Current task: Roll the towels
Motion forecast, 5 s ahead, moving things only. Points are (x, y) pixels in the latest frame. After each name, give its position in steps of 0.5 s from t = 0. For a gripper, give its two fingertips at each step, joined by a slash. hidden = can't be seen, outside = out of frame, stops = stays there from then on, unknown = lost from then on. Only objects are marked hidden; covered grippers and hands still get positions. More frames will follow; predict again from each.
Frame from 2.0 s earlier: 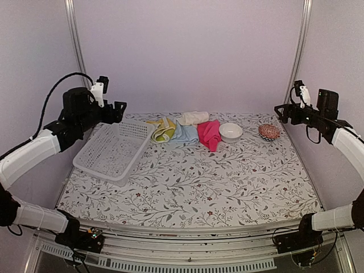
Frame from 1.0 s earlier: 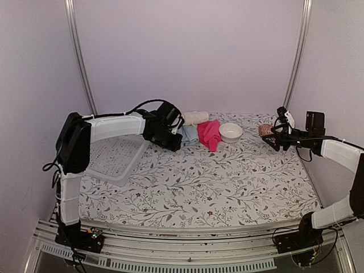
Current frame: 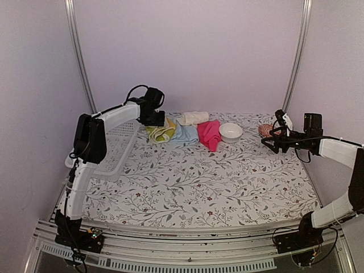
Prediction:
green crocodile-print towel: (162, 130) (162, 130) (162, 130) (162, 131) (162, 131) (177, 146) (197, 166) (209, 181) (208, 188) stops
robot's left gripper: (153, 123)/(162, 123) (155, 127)/(160, 128) (158, 116)/(158, 116) (155, 119)/(163, 119) (155, 131)/(157, 131) (160, 99)/(160, 99) (223, 70)/(223, 70) (235, 160)/(237, 161) (204, 154)/(211, 160) (165, 190)/(172, 201) (161, 199)/(166, 210)
robot's right gripper: (262, 140)/(270, 132) (262, 143)/(269, 135) (261, 144)/(268, 136) (261, 144)/(268, 136) (261, 145)/(267, 137) (261, 139)/(268, 132) (277, 94)/(282, 85) (273, 138)/(277, 129) (266, 156)/(269, 148) (245, 164)/(245, 157) (239, 161)/(239, 156)

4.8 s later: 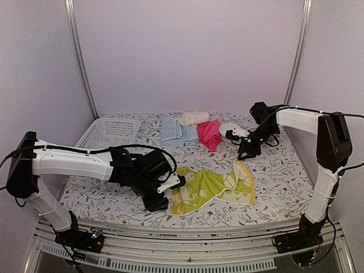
green crocodile-print towel: (208, 188) (208, 188) (209, 187) (209, 187) (209, 187) (209, 186) (211, 159) (211, 136) (214, 174) (211, 185) (211, 184)
robot's left gripper: (161, 199)/(166, 210) (161, 198)/(165, 210) (161, 199)/(165, 211) (165, 206)/(168, 216) (166, 209)/(169, 219) (167, 213)/(168, 214) (153, 142)/(153, 142) (143, 111)/(143, 111) (142, 150)/(142, 150) (158, 150)/(164, 153) (159, 165)/(164, 167)
robot's right gripper: (239, 159)/(239, 153) (236, 165)/(236, 160) (235, 165)/(235, 164) (239, 157)/(239, 157) (239, 159)/(239, 159) (240, 160)/(240, 160) (261, 123)/(261, 123) (277, 99)/(278, 99) (283, 145)/(283, 144) (264, 155)/(267, 153) (270, 155)/(274, 151)

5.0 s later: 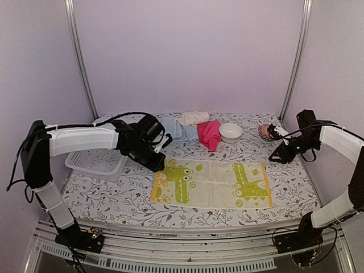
green crocodile-print towel: (211, 184) (211, 184) (212, 186) (212, 188) (206, 191) (201, 193) (201, 193) (201, 193) (201, 193) (203, 192) (207, 190)
robot's left gripper: (159, 167)/(163, 169) (157, 193)/(157, 193) (155, 201)/(155, 201) (156, 209)/(156, 209) (143, 203)/(152, 208) (142, 167)/(152, 169) (143, 165)/(151, 167) (144, 166)/(151, 168) (144, 168)/(152, 170) (144, 168)/(152, 170) (152, 165)/(160, 166)
robot's right gripper: (270, 159)/(274, 154) (269, 194)/(269, 190) (274, 204)/(274, 202) (278, 202)/(278, 200) (266, 176)/(267, 174) (256, 161)/(257, 160) (255, 161)/(256, 160) (252, 164)/(255, 163) (248, 165)/(251, 164) (254, 165)/(254, 164) (258, 159)/(258, 159)

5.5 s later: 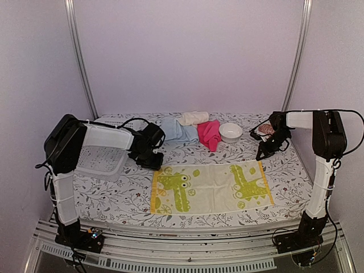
green crocodile-print towel: (210, 188) (211, 186) (212, 182) (214, 176) (216, 175) (217, 174) (217, 178) stops
robot's left gripper: (153, 167)/(159, 168) (154, 166)/(160, 167) (157, 164)/(158, 164) (160, 148)/(160, 148) (161, 149)/(161, 149) (161, 156)/(161, 156) (163, 166)/(163, 167) (165, 184)/(165, 184) (160, 180)/(165, 184) (170, 174)/(171, 174) (163, 180)/(164, 180)
robot's right gripper: (257, 159)/(258, 159) (257, 160)/(258, 159) (258, 157)/(259, 157) (264, 138)/(264, 138) (269, 143)/(269, 143) (274, 150)/(274, 149) (275, 163)/(275, 162) (275, 179)/(275, 178) (274, 177)/(276, 171) (266, 170)/(268, 168) (264, 166)/(266, 165)

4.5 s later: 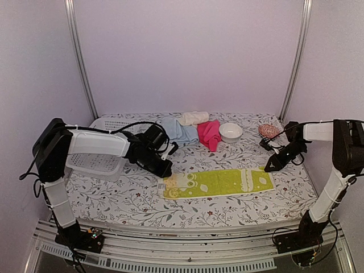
green crocodile-print towel: (217, 183) (217, 180) (217, 179) (218, 180) (226, 182) (228, 183) (228, 183) (228, 183) (228, 183) (236, 180) (245, 178)
robot's left gripper: (169, 174)/(171, 175) (163, 180)/(164, 180) (161, 181)/(163, 181) (163, 198)/(164, 199) (170, 211)/(171, 212) (170, 206)/(173, 208) (189, 183)/(193, 185) (191, 184)/(195, 186) (191, 183)/(195, 185) (190, 183)/(194, 185) (188, 185)/(192, 187)
robot's right gripper: (266, 170)/(268, 168) (264, 165)/(266, 164) (265, 159)/(268, 157) (265, 181)/(267, 179) (274, 177)/(276, 175) (276, 159)/(279, 157) (274, 160)/(279, 158) (275, 161)/(279, 160) (274, 165)/(278, 163) (275, 164)/(276, 164) (289, 162)/(290, 162)

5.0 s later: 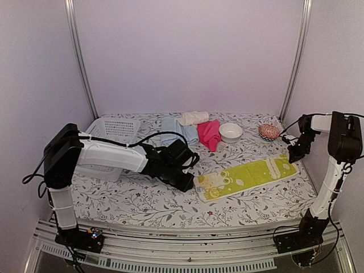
green crocodile-print towel: (246, 178) (252, 175) (246, 177) (242, 178) (238, 179) (236, 180) (235, 180) stops
robot's left gripper: (188, 185)/(192, 187) (188, 185)/(192, 187) (188, 185)/(192, 187) (188, 187)/(193, 189) (189, 190)/(194, 192) (195, 190)/(199, 191) (197, 189)/(201, 190) (198, 189)/(202, 190) (198, 188)/(202, 189) (196, 180)/(201, 181) (217, 173)/(221, 174)
robot's right gripper: (291, 161)/(291, 161) (292, 158)/(292, 158) (275, 163)/(275, 163) (260, 164)/(260, 165) (248, 166)/(248, 166) (236, 170)/(237, 170) (227, 175)/(228, 175) (219, 173)/(220, 174) (214, 174)/(217, 176) (231, 149)/(235, 148) (237, 155)/(242, 151)

